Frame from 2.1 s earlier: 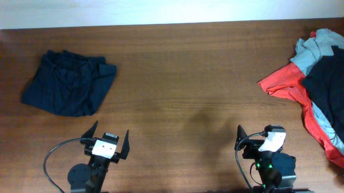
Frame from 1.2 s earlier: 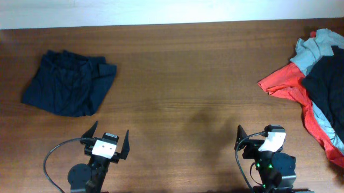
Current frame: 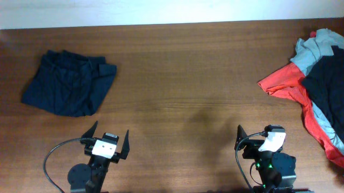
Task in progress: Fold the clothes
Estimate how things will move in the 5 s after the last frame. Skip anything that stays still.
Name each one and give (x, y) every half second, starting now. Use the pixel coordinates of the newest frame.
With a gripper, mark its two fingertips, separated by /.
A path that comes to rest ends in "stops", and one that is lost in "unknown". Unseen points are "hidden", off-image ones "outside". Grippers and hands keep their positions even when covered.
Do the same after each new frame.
black T-shirt with white logo: (331, 88) (331, 88) (331, 88) (331, 88) (331, 88) (331, 88) (331, 88) (331, 88) (322, 89) (268, 93) (174, 103)
robot's left gripper: (97, 122)/(126, 130) (97, 122)/(126, 130) (116, 122)/(141, 138) (106, 109)/(134, 124) (107, 86)/(132, 95) (109, 89)/(133, 96) (110, 93)/(134, 99) (108, 93)/(133, 99) (108, 93)/(132, 99) (103, 92)/(129, 97) (60, 80)/(98, 84)
robot's right gripper: (240, 127)/(265, 128) (240, 127)/(265, 128) (228, 127)/(250, 122) (237, 110)/(262, 105) (239, 93)/(264, 100) (339, 105)/outside outside outside outside (258, 49)/(258, 49) (155, 61)/(155, 60)

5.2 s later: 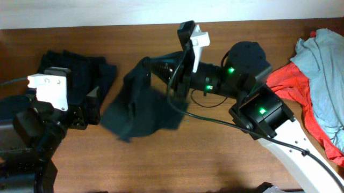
black T-shirt with white logo: (142, 106) (184, 93) (209, 94) (212, 95) (212, 95) (212, 95) (212, 95) (212, 95) (199, 87) (176, 75) (165, 71)
robot's left gripper: (57, 86)/(96, 89) (59, 86)/(96, 88) (77, 82)/(108, 84) (133, 80)/(154, 87) (161, 81)/(178, 81) (173, 85)/(183, 84) (166, 84)/(179, 83) (169, 81)/(177, 81) (159, 80)/(159, 80) (141, 54)/(141, 54) (172, 26)/(172, 26)
robot's right gripper: (148, 64)/(148, 64) (231, 40)/(231, 40) (253, 60)/(269, 65) (238, 69)/(255, 72) (238, 76)/(255, 79) (239, 80)/(256, 84) (240, 81)/(257, 85) (240, 82)/(257, 85) (240, 83)/(257, 86) (227, 85)/(236, 86) (222, 84)/(231, 85)

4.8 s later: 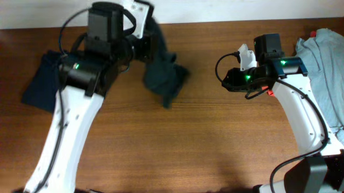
black T-shirt with white logo: (163, 67) (169, 76) (174, 73) (180, 62) (236, 90) (208, 94) (183, 101) stops
robot's left gripper: (154, 36)/(154, 36) (166, 30)/(166, 30) (143, 31)/(143, 31) (176, 8)/(176, 8) (245, 32)/(245, 32) (146, 34)/(157, 39) (146, 66)/(159, 73) (182, 112)/(187, 121) (186, 124)/(190, 133) (183, 121)/(186, 128) (187, 120)/(188, 122)
robot's right gripper: (222, 84)/(231, 85) (222, 85)/(231, 86) (217, 84)/(230, 84) (214, 87)/(230, 88) (259, 83)/(275, 91) (246, 81)/(263, 88) (245, 82)/(263, 89) (248, 81)/(268, 89) stops

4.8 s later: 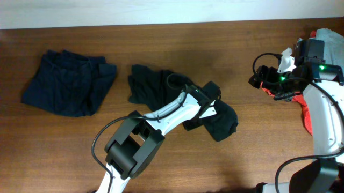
black T-shirt with white logo: (183, 101) (183, 101) (178, 103) (172, 103) (171, 103) (168, 103) (162, 100) (155, 98) (147, 98) (137, 101) (126, 104)
robot's left gripper: (185, 115)/(188, 123) (181, 120)/(181, 120) (136, 73)/(136, 73) (118, 70)/(118, 70) (117, 69)/(117, 69) (117, 69)/(117, 69) (117, 69)/(117, 69) (111, 61)/(111, 61) (91, 58)/(91, 58) stops
robot's right gripper: (249, 81)/(269, 90) (249, 82)/(269, 91) (249, 83)/(269, 92) (225, 100)/(245, 105) (216, 121)/(234, 126) (216, 118)/(232, 121) (222, 122)/(225, 122) (233, 96)/(234, 96) (226, 101)/(242, 102) (196, 100)/(208, 103) (153, 120)/(168, 123)

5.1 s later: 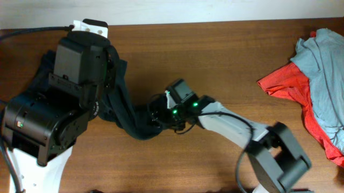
black T-shirt with white logo: (124, 105) (124, 105) (124, 105) (124, 105) (124, 105) (124, 105) (130, 105) (140, 105) (148, 90) (160, 88) (174, 98)
robot's left gripper: (91, 59)/(91, 59) (91, 60)/(91, 60) (91, 60)/(91, 60) (91, 60)/(91, 60) (91, 60)/(91, 60) (91, 60)/(91, 60) (91, 60)/(91, 60) (91, 55)/(91, 55) (74, 48)/(75, 48) (50, 56)/(50, 56) (108, 31)/(108, 31)
robot's right gripper: (147, 123)/(162, 126) (143, 124)/(158, 130) (145, 119)/(160, 129) (142, 123)/(158, 132) (146, 119)/(156, 124) (152, 124)/(162, 130) (156, 127)/(156, 127) (207, 93)/(207, 93) (265, 72)/(265, 72) (294, 70)/(294, 70) (267, 72)/(267, 73)

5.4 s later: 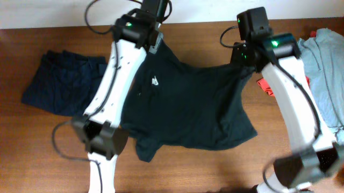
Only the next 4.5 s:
black T-shirt with white logo: (185, 106) (185, 107) (185, 107) (185, 107) (185, 107) (187, 108) (191, 112) (195, 115) (195, 118) (192, 122)
robot's left gripper: (141, 37)/(141, 37) (121, 45)/(144, 55) (78, 47)/(113, 54) (60, 94)/(99, 91) (113, 137)/(139, 136) (115, 133)/(141, 132) (135, 148)/(158, 149) (155, 153)/(162, 154) (140, 166)/(140, 166) (136, 158)/(136, 158)
robot's right gripper: (246, 59)/(246, 59) (253, 66)/(272, 71) (259, 69)/(280, 75) (264, 95)/(287, 103) (237, 130)/(252, 138) (260, 145)/(260, 145) (261, 142)/(267, 146) (255, 133)/(269, 146) (254, 133)/(268, 145) (244, 149)/(253, 157)

